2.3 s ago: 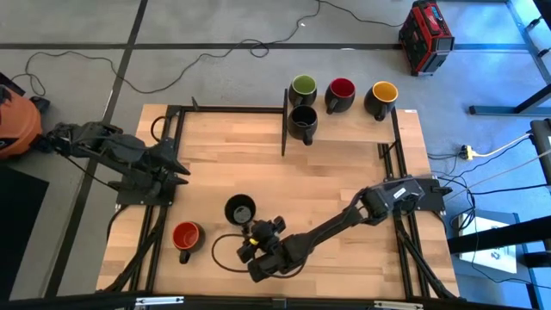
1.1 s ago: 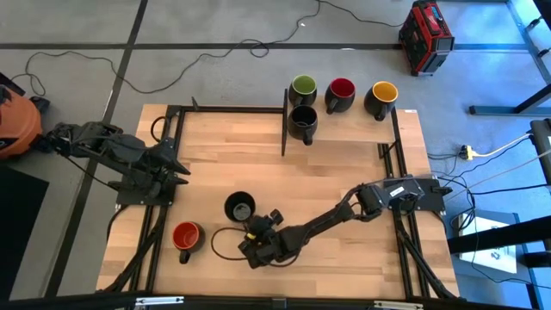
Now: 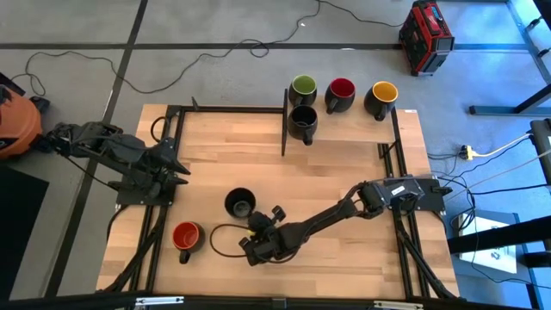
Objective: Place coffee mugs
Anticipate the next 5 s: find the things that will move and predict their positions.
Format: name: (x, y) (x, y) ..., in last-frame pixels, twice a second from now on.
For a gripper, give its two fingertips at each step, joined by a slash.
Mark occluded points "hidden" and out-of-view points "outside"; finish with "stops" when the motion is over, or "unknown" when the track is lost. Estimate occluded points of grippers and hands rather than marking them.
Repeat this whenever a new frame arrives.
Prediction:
black mug with dark grey interior: (240, 206) (257, 202) (288, 188) (313, 171) (337, 150) (336, 139) (335, 131) (334, 128) stops
robot's left gripper: (191, 175)/(189, 183) (191, 175)/(189, 183) (191, 175)/(189, 183) (192, 174)/(190, 182) (194, 170)/(192, 178) (196, 167)/(195, 174) stops
robot's right gripper: (250, 220)/(252, 218) (264, 218)/(266, 216) (292, 205)/(295, 204) (314, 189)/(317, 188) (337, 168)/(340, 167) (337, 151)/(340, 150) (334, 148)/(337, 148) (335, 144)/(338, 144) (335, 144)/(339, 143) (333, 143)/(343, 141) (335, 146)/(346, 143)

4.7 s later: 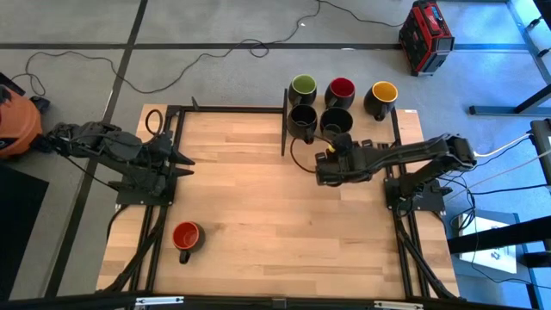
black mug with orange-red interior: (189, 239) (189, 239) (189, 239) (189, 239) (195, 240) (210, 242) (253, 224) (272, 216) stops
robot's left gripper: (196, 165)/(195, 173) (196, 165)/(195, 173) (194, 186)/(191, 193) (187, 217)/(184, 224) (193, 219)/(191, 226) (205, 229)/(205, 230) (256, 208)/(256, 209) (271, 201)/(271, 202) (273, 201)/(274, 207) (255, 195)/(254, 202) (207, 198)/(206, 205)
robot's right gripper: (333, 145)/(343, 142) (337, 147)/(348, 144) (292, 181)/(301, 174) (255, 221)/(261, 213) (260, 227)/(266, 218) (282, 244)/(288, 234) (303, 246)/(310, 238) (305, 249)/(312, 241) (306, 251)/(312, 243) (291, 254)/(298, 245) (272, 245)/(282, 234)

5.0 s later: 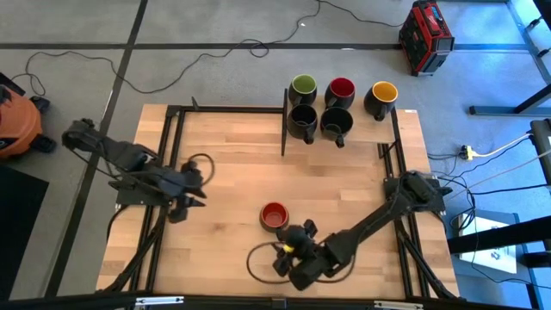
black mug with orange-red interior: (275, 219) (275, 219) (282, 213) (293, 204) (304, 195) (326, 180) (345, 171) (355, 156) (363, 140) (371, 131) (371, 129)
robot's left gripper: (207, 198)/(206, 205) (195, 199)/(194, 205) (194, 201)/(192, 208) (194, 201)/(192, 208) (193, 203)/(191, 209) (193, 203)/(191, 209) (193, 203)/(191, 209) (194, 202)/(192, 208) (196, 199)/(194, 205) stops
robot's right gripper: (272, 245)/(282, 234) (276, 239)/(286, 231) (275, 233)/(285, 228) (279, 231)/(281, 229) (298, 216)/(300, 215) (327, 196)/(330, 196) (345, 187)/(347, 187) (355, 175)/(358, 174) (364, 158)/(366, 158) (371, 146)/(374, 146) (371, 145)/(374, 145)

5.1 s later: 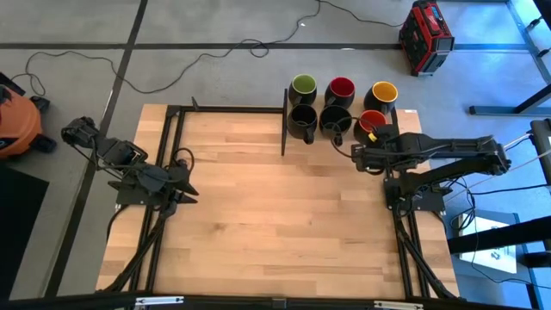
robot's left gripper: (198, 196)/(197, 202) (199, 195)/(198, 201) (199, 195)/(198, 201) (199, 195)/(198, 201) (199, 195)/(198, 201) (199, 195)/(198, 201) (199, 195)/(198, 201) (204, 203)/(201, 209) (212, 202)/(212, 202) (212, 187)/(212, 188) (211, 184)/(211, 185)
robot's right gripper: (370, 145)/(372, 144) (371, 142)/(373, 142) (370, 141)/(374, 141) (368, 139)/(374, 139) (370, 142)/(376, 142) (367, 142)/(378, 142) (367, 141)/(381, 140) (329, 161)/(337, 153) (319, 183)/(319, 182) (336, 180)/(335, 179) (339, 178)/(339, 177)

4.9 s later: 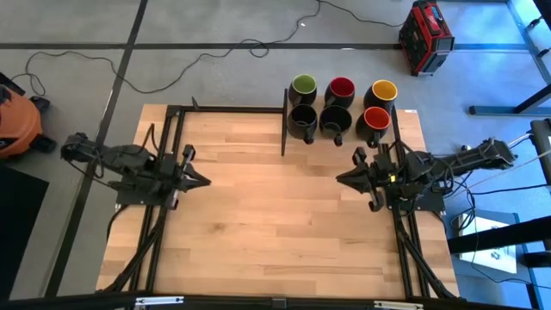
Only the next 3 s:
robot's left gripper: (212, 183)/(212, 184) (214, 180)/(214, 181) (213, 175)/(213, 175) (216, 177)/(216, 177) (218, 170)/(218, 171) stops
robot's right gripper: (337, 182)/(337, 181) (345, 171)/(345, 171) (345, 174)/(345, 174) stops

